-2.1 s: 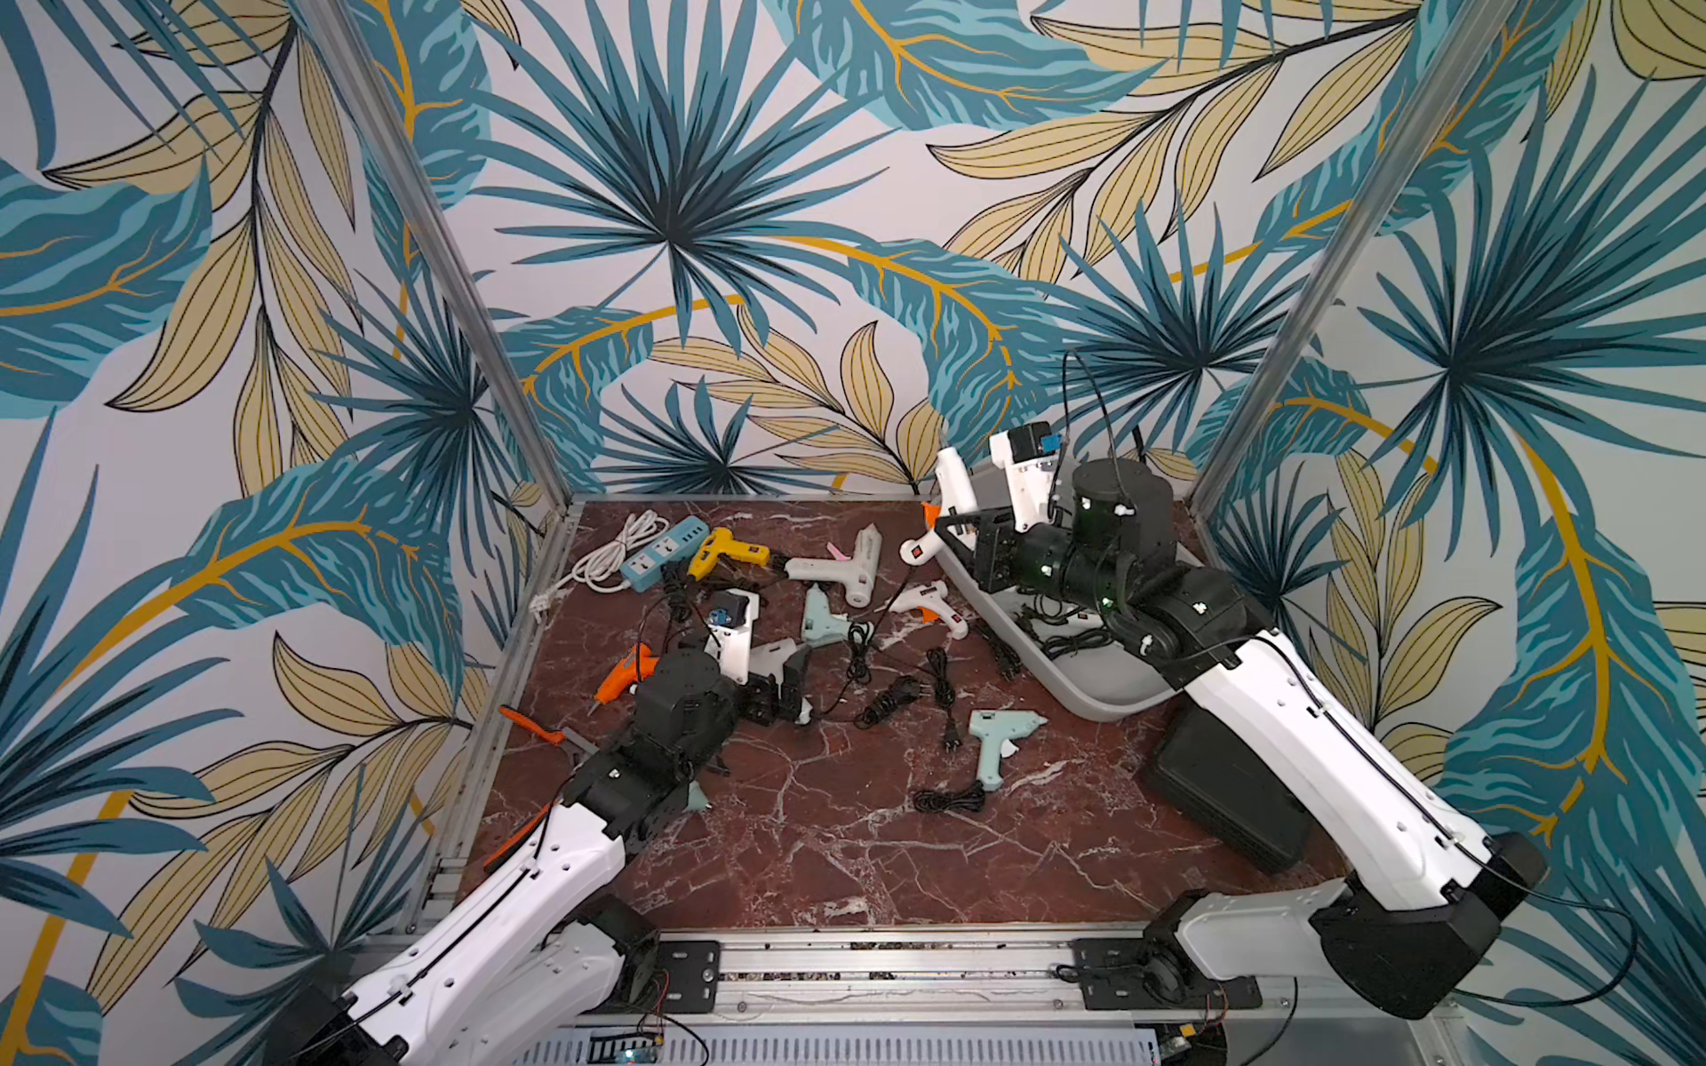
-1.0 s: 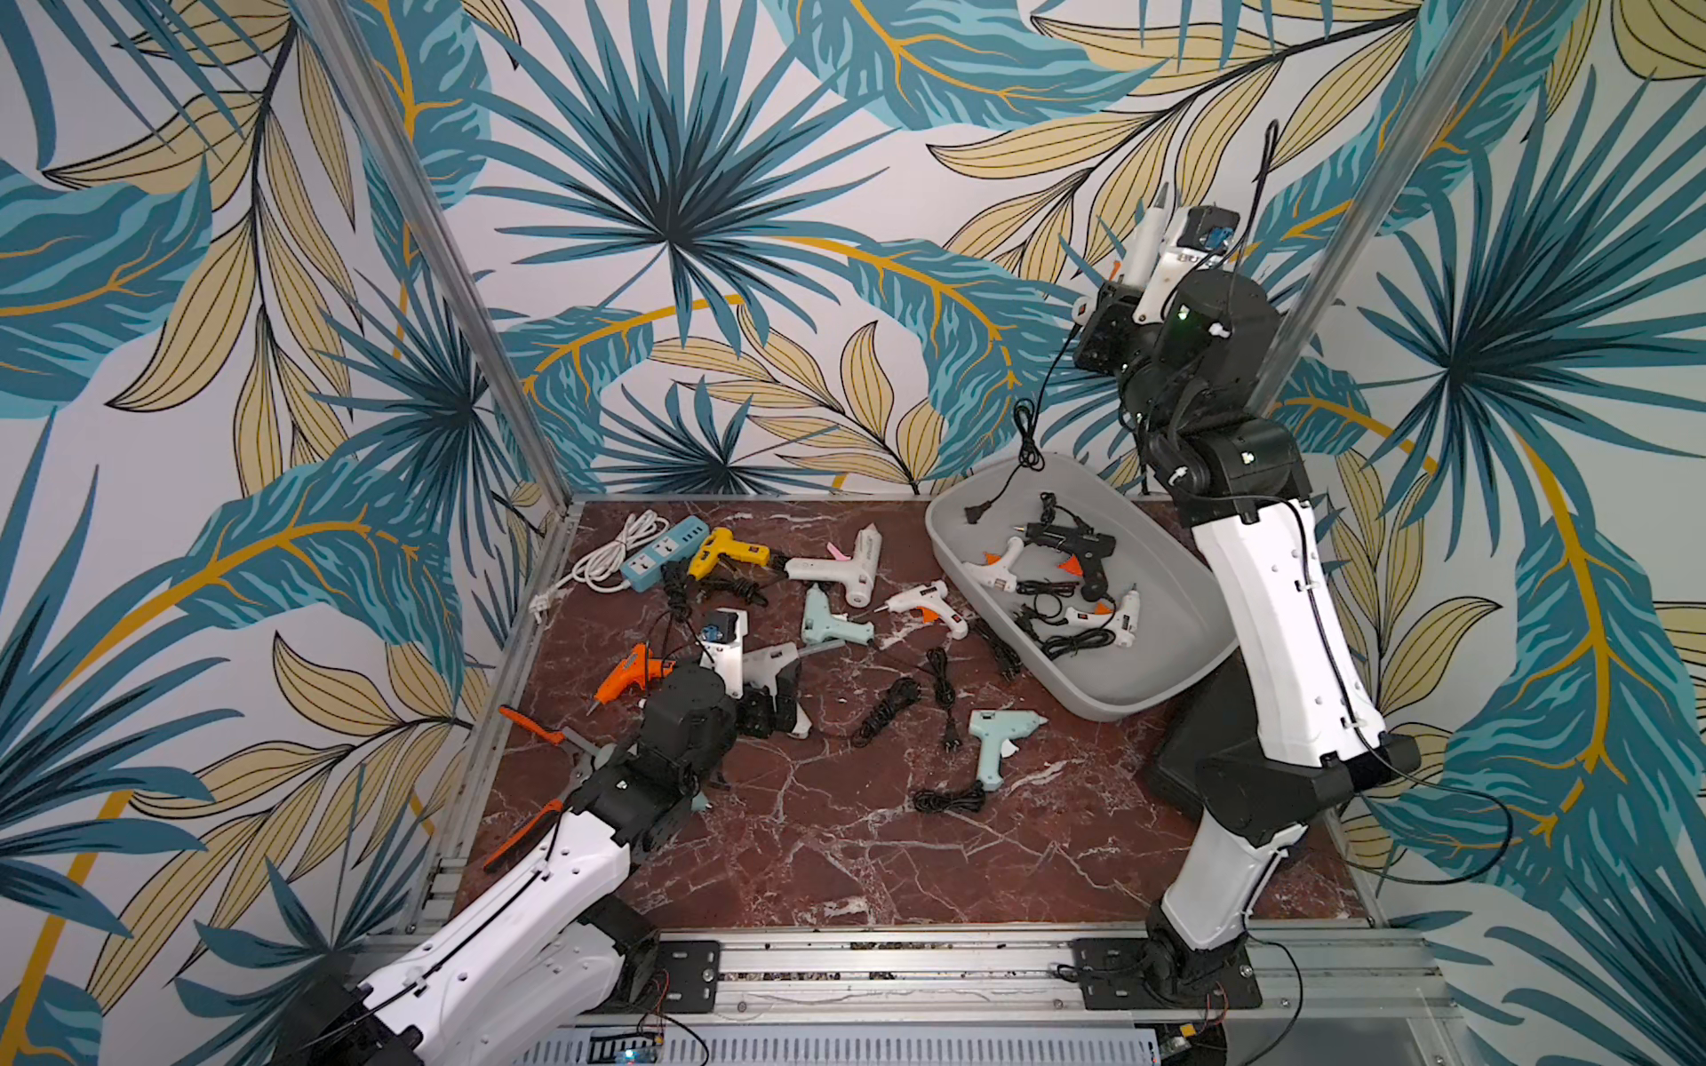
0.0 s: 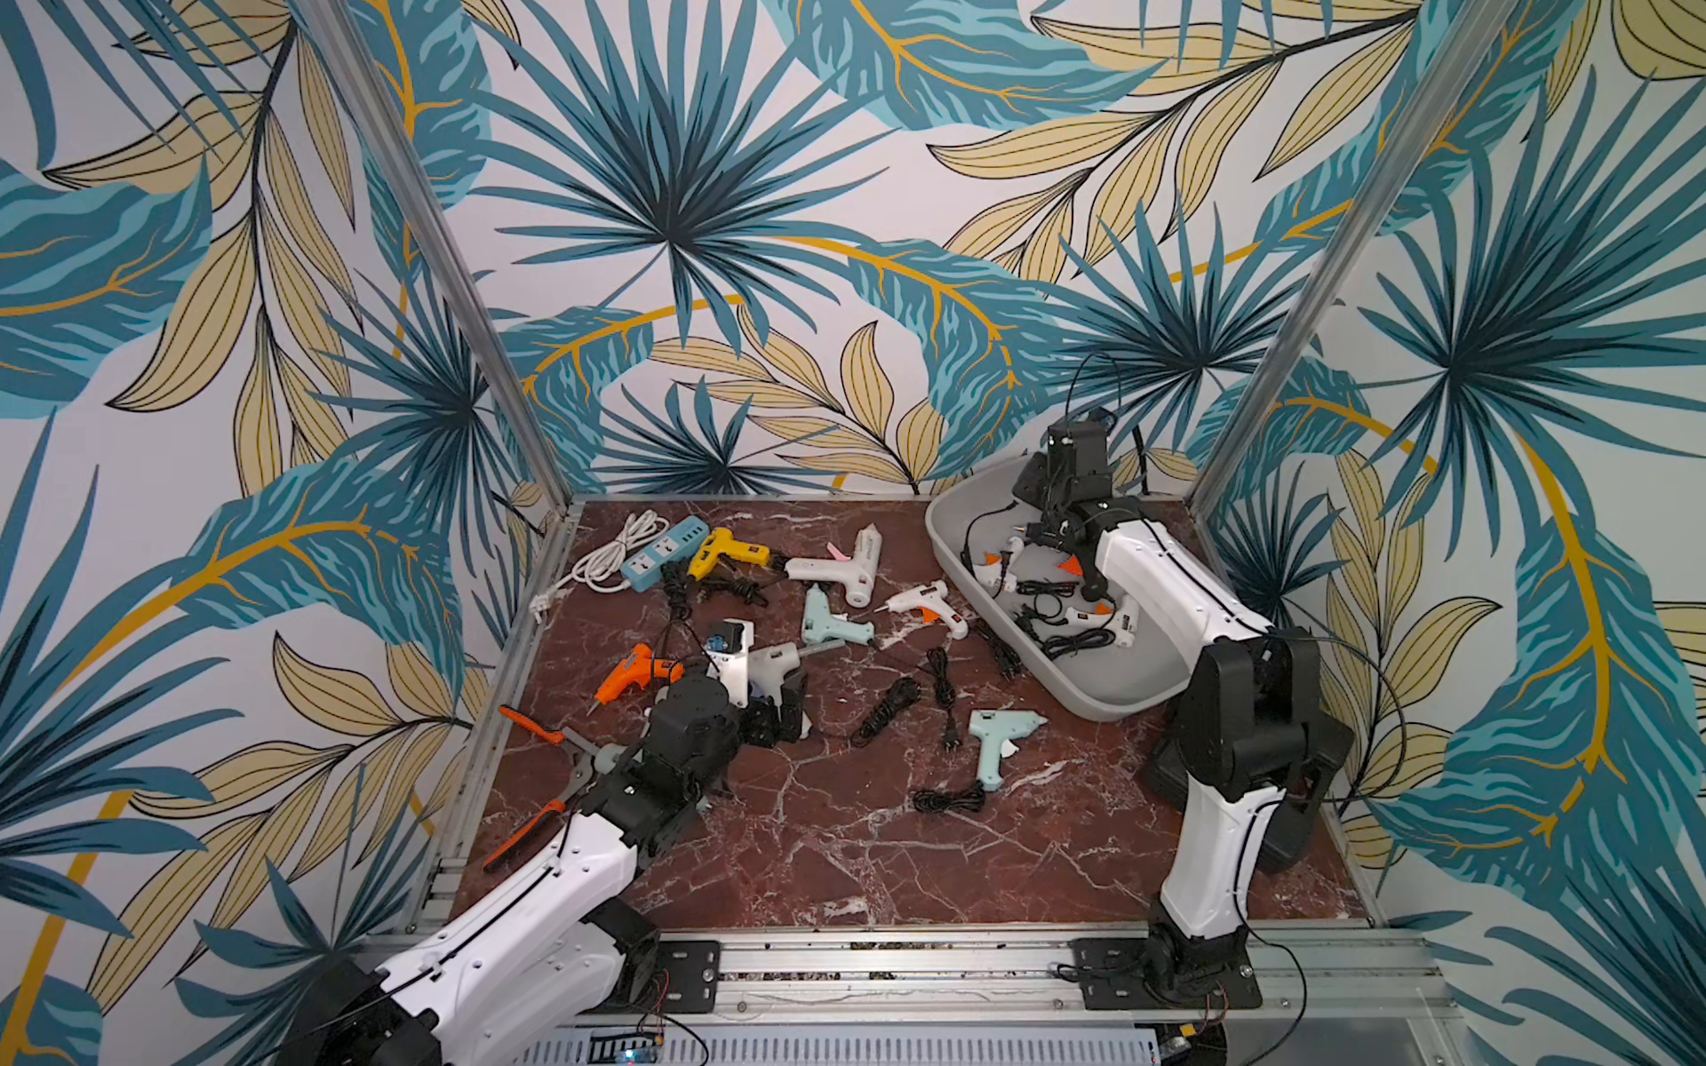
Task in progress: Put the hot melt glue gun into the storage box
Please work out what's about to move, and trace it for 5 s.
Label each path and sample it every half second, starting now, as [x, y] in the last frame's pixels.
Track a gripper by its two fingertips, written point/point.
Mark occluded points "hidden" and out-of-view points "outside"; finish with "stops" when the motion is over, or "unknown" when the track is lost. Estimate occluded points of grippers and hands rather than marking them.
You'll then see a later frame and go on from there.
white glue gun with orange trigger: [1048, 464] [1041, 544] [1040, 568] [1043, 579] [1046, 591] [1050, 603] stops
robot's left gripper: [737, 663]/[804, 676] [742, 662]/[809, 675] [744, 664]/[811, 677] [776, 676]/[840, 686] [847, 692]/[913, 706] [925, 714]/[984, 739] [958, 738]/[1001, 761] [973, 750]/[1006, 769] [972, 758]/[1005, 778] [978, 763]/[995, 774] [945, 733]/[963, 743]
robot's right gripper: [1037, 470]/[1050, 477] [1051, 530]/[1061, 540] [1044, 562]/[1052, 573] [1041, 574]/[1060, 602] [1068, 566]/[1103, 604] [1120, 592]/[1174, 641] [1134, 622]/[1192, 671] [1143, 624]/[1201, 675] [1144, 624]/[1201, 676] [1141, 624]/[1197, 676] [1071, 607]/[1125, 643]

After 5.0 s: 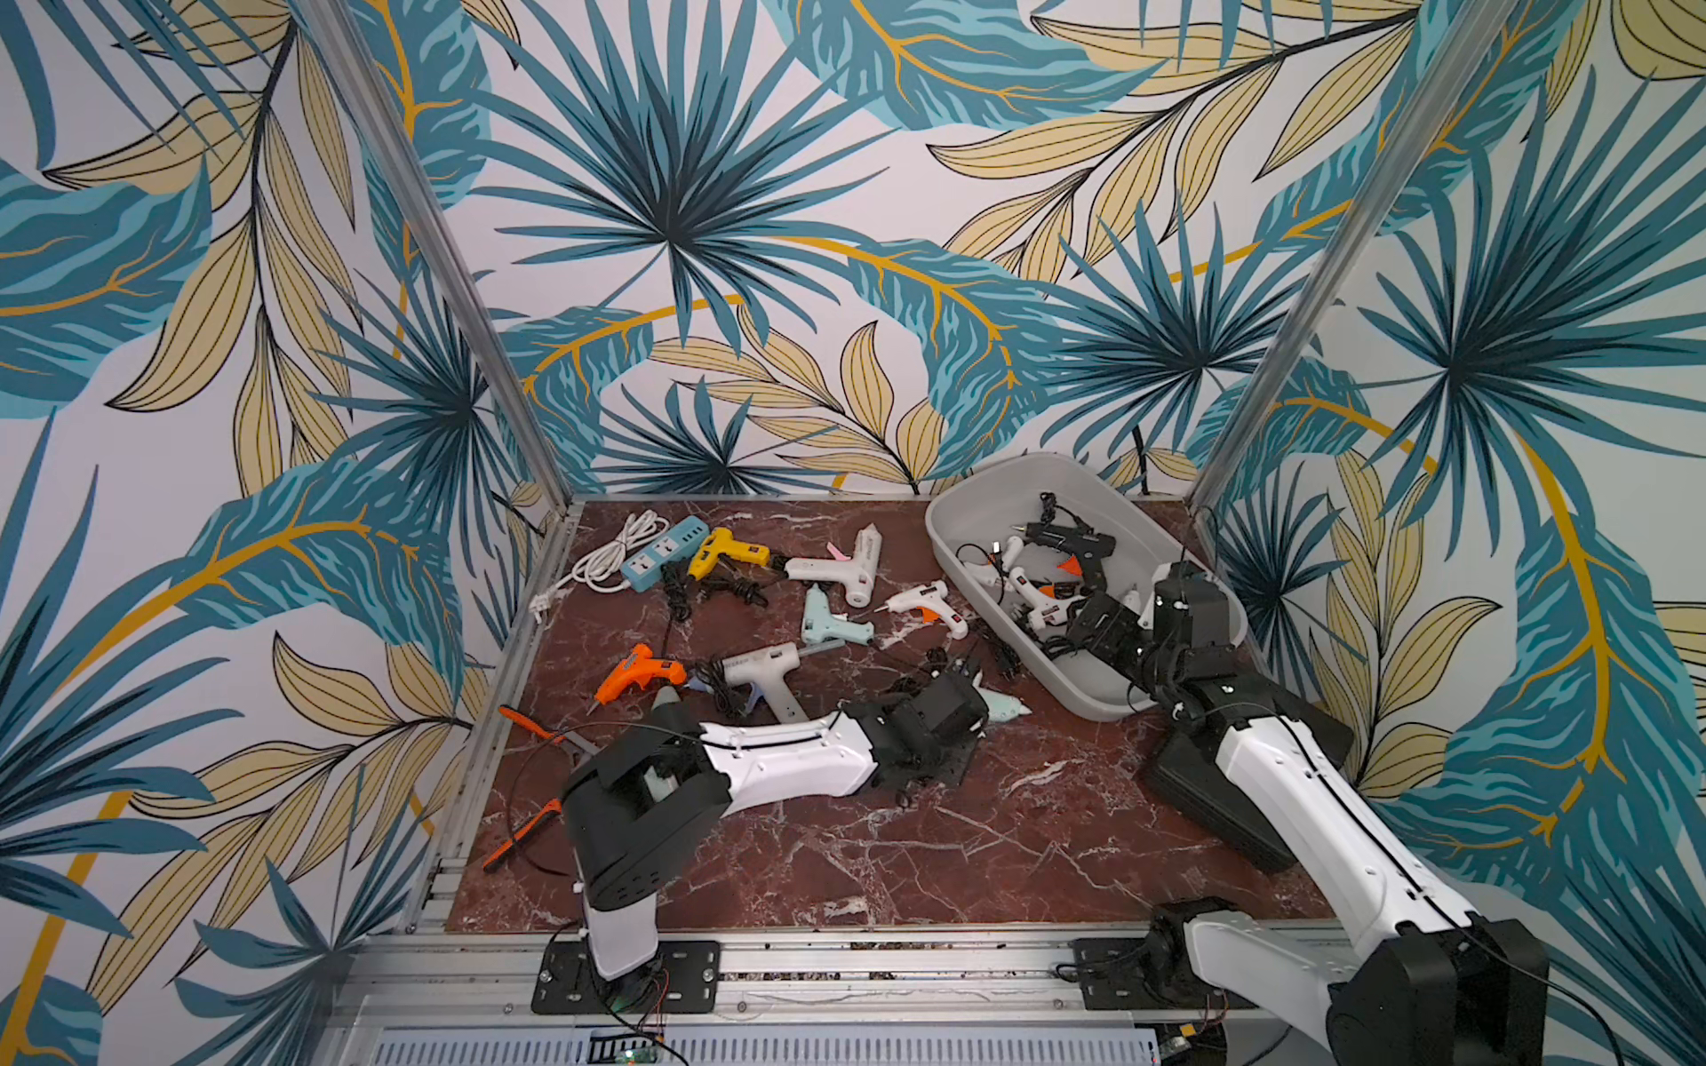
mint green glue gun: [986, 712] [960, 658] [946, 648] [941, 637] [946, 629] [1043, 527] [1109, 485] hidden hidden hidden hidden
robot's left gripper: [945, 733]/[963, 742] [933, 688]/[950, 697] [924, 674]/[942, 681] [923, 668]/[941, 676] [911, 655]/[960, 674] [862, 629]/[927, 651] [845, 640]/[911, 657] stops
robot's right gripper: [1071, 607]/[1125, 643] [989, 618]/[1020, 628] [948, 634]/[975, 636] [946, 636]/[958, 638] [954, 627]/[966, 628] [1043, 525]/[1063, 524] [1126, 512]/[1149, 510] [1137, 541]/[1156, 537] [1147, 573]/[1164, 569] [1136, 578]/[1150, 573] [1106, 598]/[1142, 590]

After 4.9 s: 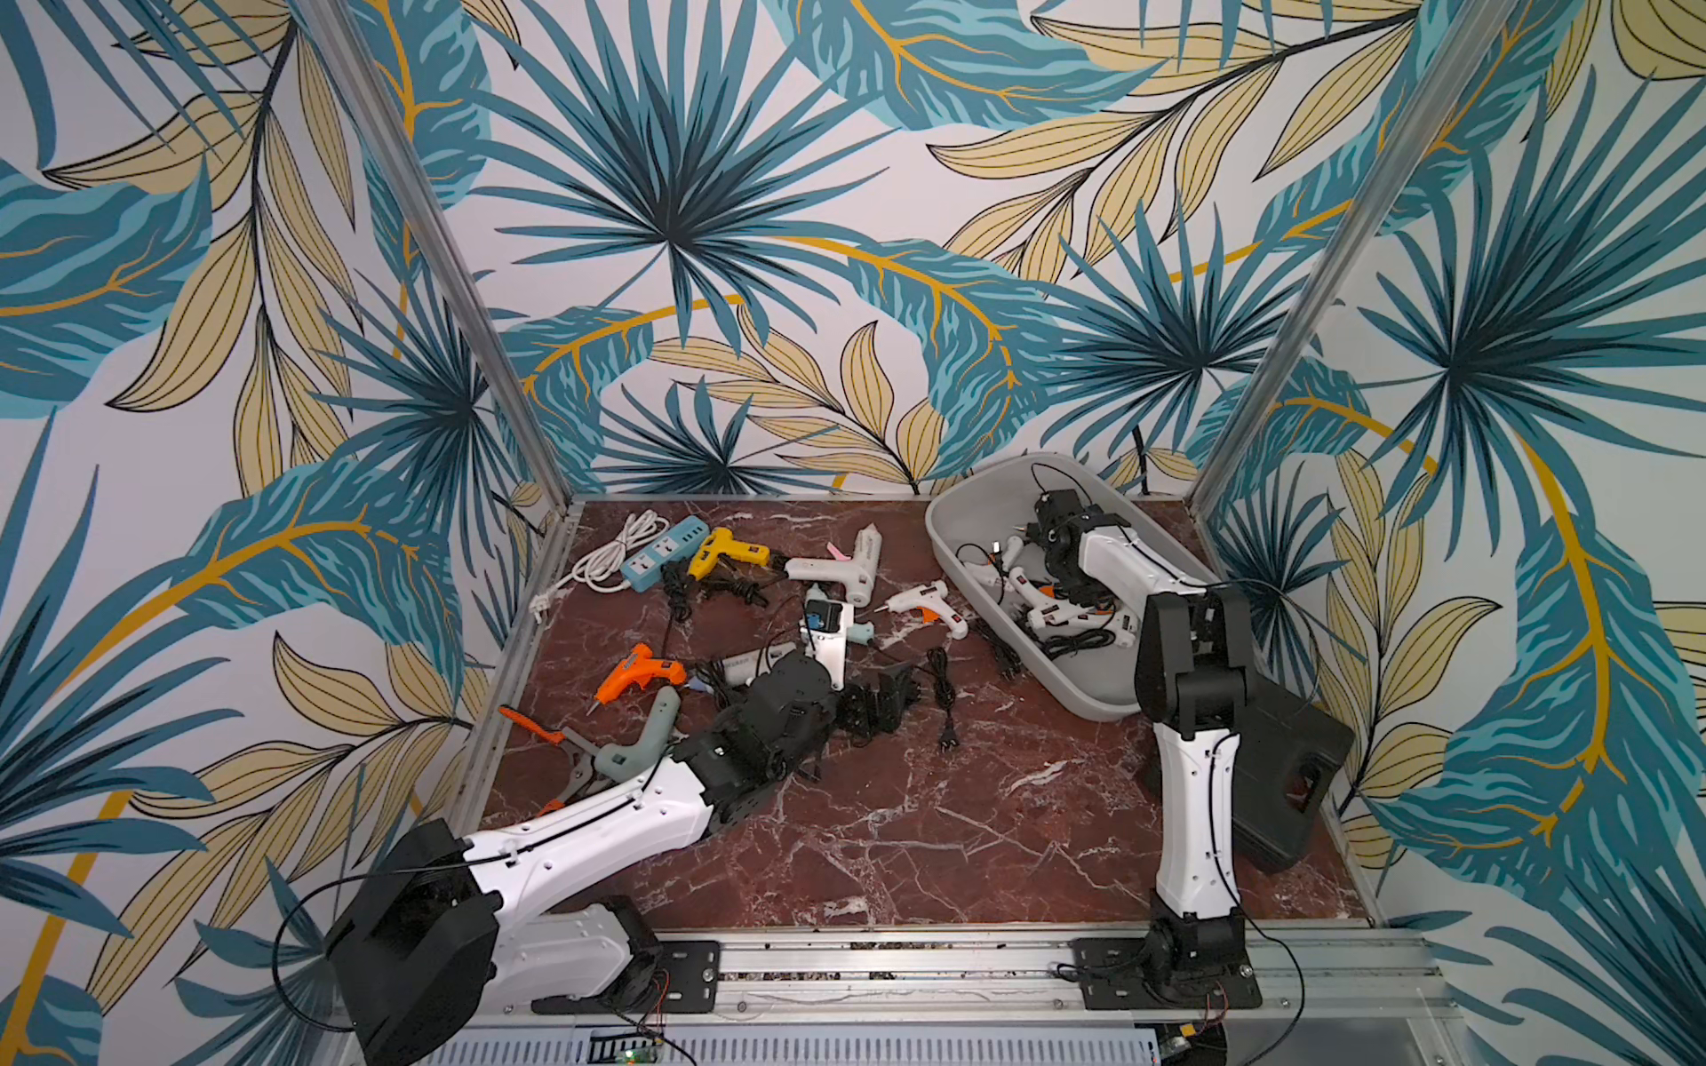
mint green glue gun: [832, 624] [832, 624] [832, 624] [832, 624] [832, 624] [832, 624] [832, 624] [832, 624] [834, 586] [850, 557] [866, 530]
robot's left gripper: [843, 651]/[910, 667] [826, 651]/[895, 664] [760, 660]/[832, 659] [672, 698]/[737, 672] [664, 716]/[724, 684] [674, 717]/[733, 687] [677, 715]/[736, 685] [681, 714]/[740, 685] [695, 703]/[753, 681] [778, 677]/[818, 687] [849, 649]/[876, 673]
robot's right gripper: [1113, 593]/[1143, 586] [1100, 556]/[1153, 555] [990, 568]/[1035, 570] [856, 616]/[893, 599] [845, 630]/[876, 609] [840, 629]/[861, 613] [843, 661]/[857, 649] [849, 660]/[861, 649] [847, 625]/[860, 614] [844, 600]/[858, 592] [848, 575]/[859, 570]

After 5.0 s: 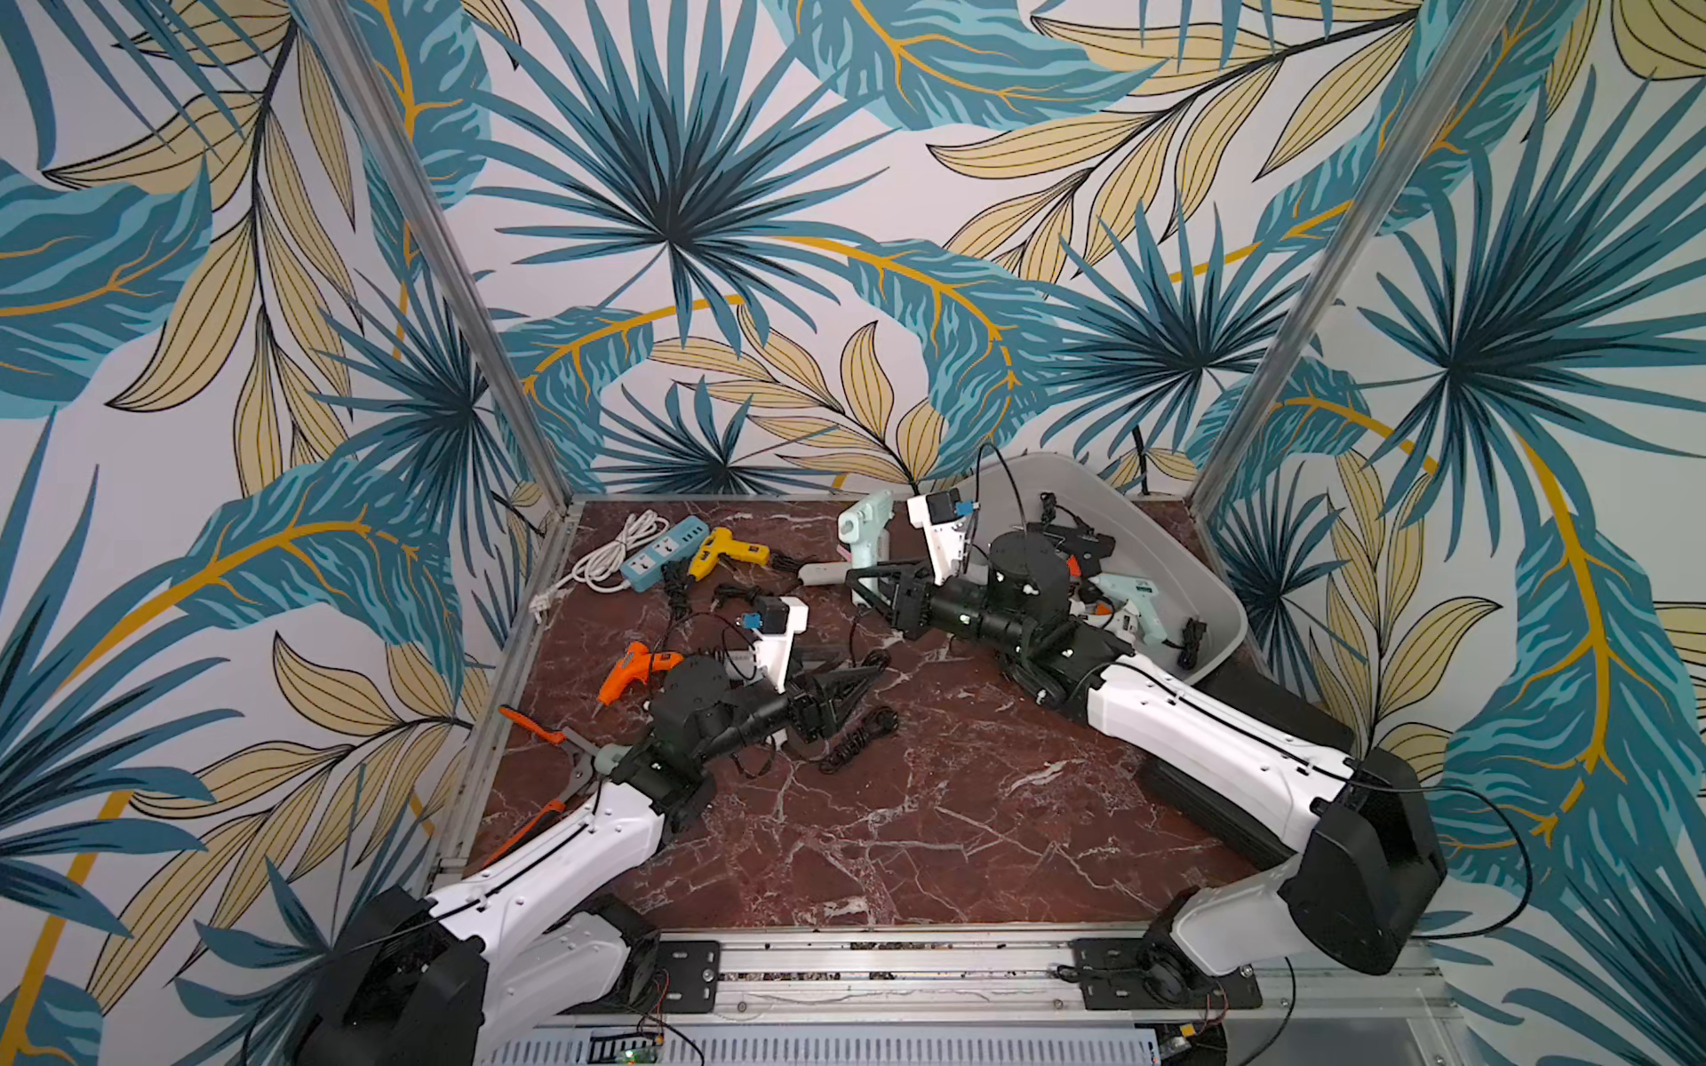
mint green glue gun: [866, 530] [869, 536] [880, 539] [896, 539] [928, 506] [1005, 354] [1056, 445] [1096, 563] [1100, 608] [1092, 634] [1084, 648]
robot's left gripper: [849, 649]/[876, 673] [826, 581]/[864, 609] [826, 527]/[877, 547] [882, 554]/[901, 562] [913, 510]/[929, 519] [990, 348]/[1007, 362] [1049, 447]/[1060, 460] [1089, 562]/[1095, 578] [1100, 598]/[1103, 616] [1115, 610]/[1116, 640] [1114, 619]/[1114, 654]
robot's right gripper: [848, 575]/[859, 570] [852, 582]/[863, 575] [865, 596]/[878, 584] [881, 600]/[895, 588] [919, 589]/[981, 557] [1122, 582]/[1211, 612] [1221, 628]/[1307, 680] [1256, 648]/[1346, 705] stops

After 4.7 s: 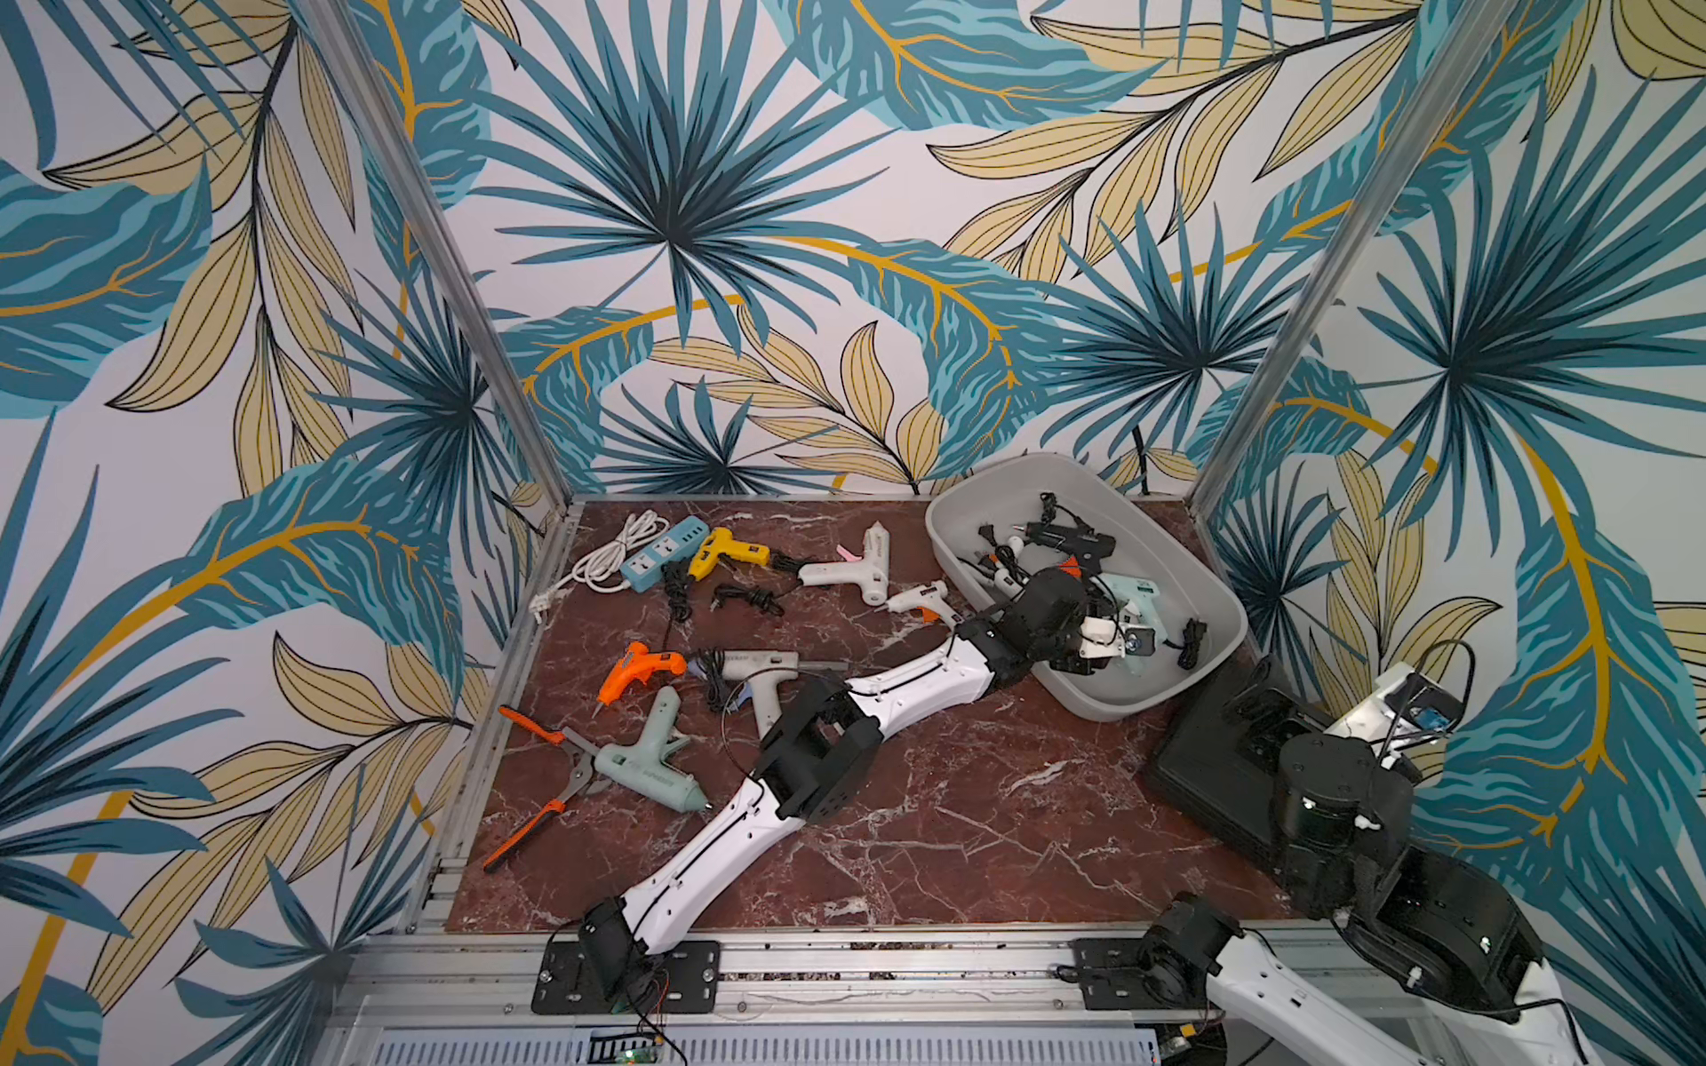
large white glue gun with blue tip: [762, 682] [762, 682] [762, 682] hidden [762, 682] [762, 682] [760, 683] [762, 677] [816, 620] [864, 491] [1006, 427]
robot's left gripper: [1119, 612]/[1119, 645] [1104, 623]/[1105, 663] [981, 539]/[1032, 593] [777, 630]/[847, 628] [616, 706]/[680, 666] [577, 736]/[640, 689] stops
robot's right gripper: [1266, 658]/[1356, 715] [1256, 655]/[1345, 711] [1191, 638]/[1282, 679] [988, 614]/[1067, 609] [832, 678]/[890, 661] [755, 714]/[804, 692] [748, 727]/[788, 705] [776, 712]/[798, 700] [831, 669]/[856, 657] [883, 545]/[914, 534] [1044, 465]/[1076, 458]

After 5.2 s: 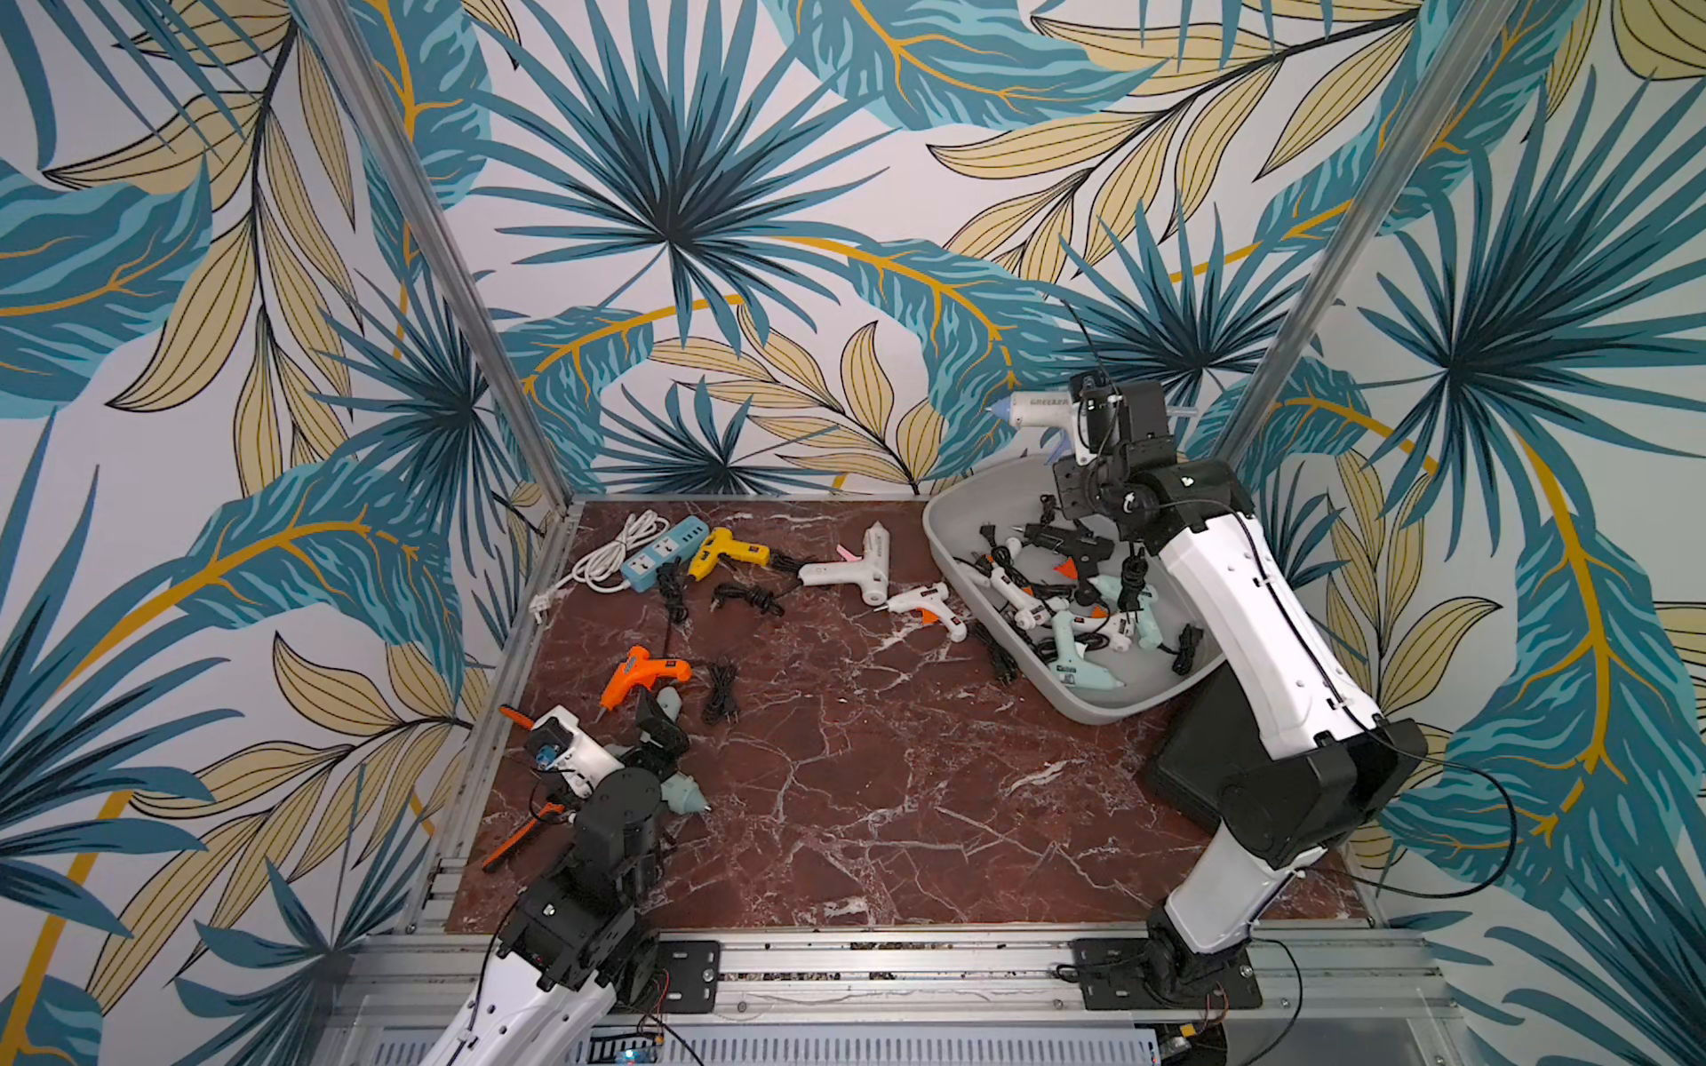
large white glue gun with blue tip: [1058, 424] [1037, 466] [1016, 508] [1001, 530] stops
robot's left gripper: [582, 740]/[647, 694] [574, 740]/[642, 694] [573, 741]/[640, 694] [573, 741]/[640, 694] [573, 741]/[640, 694] [586, 733]/[656, 693] [623, 713]/[696, 684] [639, 704]/[712, 681] [649, 698]/[721, 677] stops
robot's right gripper: [1074, 474]/[1103, 467] [1039, 516]/[1059, 505] [1035, 545]/[1052, 533] [1026, 560]/[1043, 549] [1011, 567]/[1039, 549] [1021, 518]/[1064, 504] [943, 502]/[992, 505] [865, 546]/[909, 549] [857, 545]/[899, 549] [862, 544]/[896, 552] [857, 555]/[880, 562]

